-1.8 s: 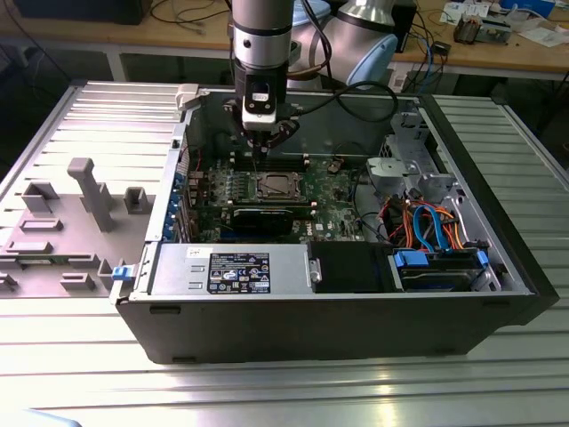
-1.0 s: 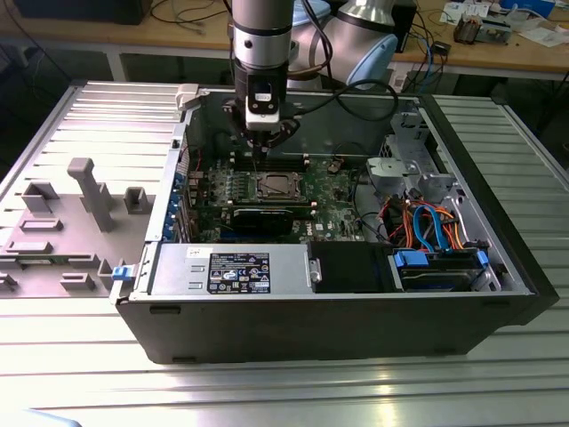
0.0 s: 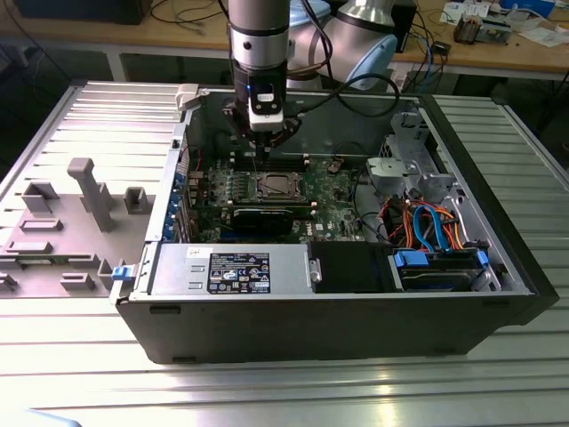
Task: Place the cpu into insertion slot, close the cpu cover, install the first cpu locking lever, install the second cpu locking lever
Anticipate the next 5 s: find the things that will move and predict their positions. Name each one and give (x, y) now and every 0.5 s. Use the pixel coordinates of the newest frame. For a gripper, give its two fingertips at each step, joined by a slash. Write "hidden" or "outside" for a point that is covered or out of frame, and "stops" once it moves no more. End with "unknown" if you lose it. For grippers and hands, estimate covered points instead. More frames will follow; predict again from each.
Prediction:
gripper: (262, 160)/(262, 160) (262, 160)/(262, 160) (262, 160)/(262, 160) (262, 160)/(262, 160) (262, 160)/(262, 160) (258, 160)/(258, 160) (253, 160)/(253, 160) (251, 161)/(250, 161) (251, 161)/(250, 161) (247, 161)/(246, 161) (244, 161)/(244, 161)

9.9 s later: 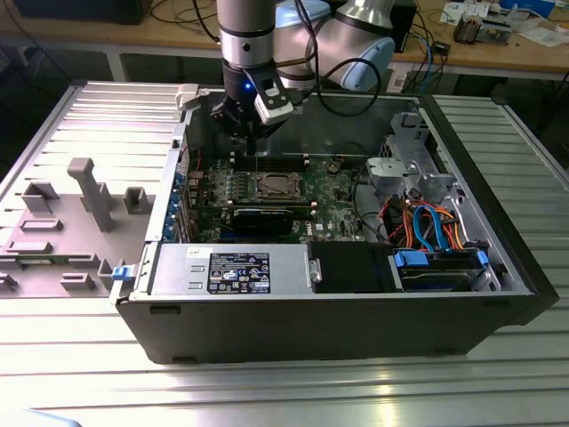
metal CPU locking lever: (257, 162) (266, 162) (273, 163) stops
gripper: (252, 153)/(251, 153) (253, 154)/(253, 154) (257, 154)/(257, 154) (258, 154)/(257, 154) (258, 154)/(257, 154) (258, 154)/(257, 154) (261, 156)/(261, 156) (264, 157)/(264, 157) (268, 158)/(267, 158) stops

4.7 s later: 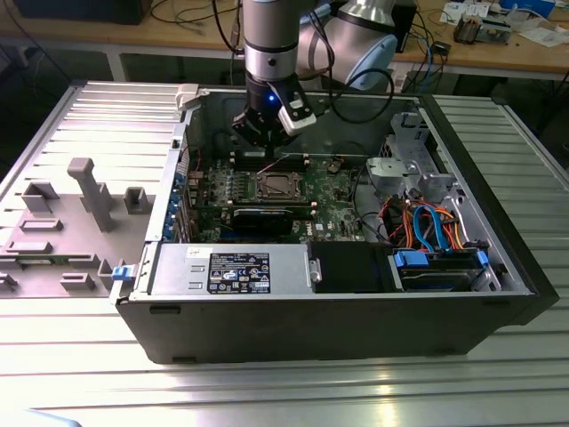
gripper: (269, 160)/(269, 160) (270, 160)/(270, 160) (272, 160)/(271, 160) (274, 160)/(274, 160) (276, 160)/(276, 160) (279, 161)/(278, 161) (279, 162)/(279, 162) (281, 162)/(281, 162) (284, 164)/(284, 164) stops

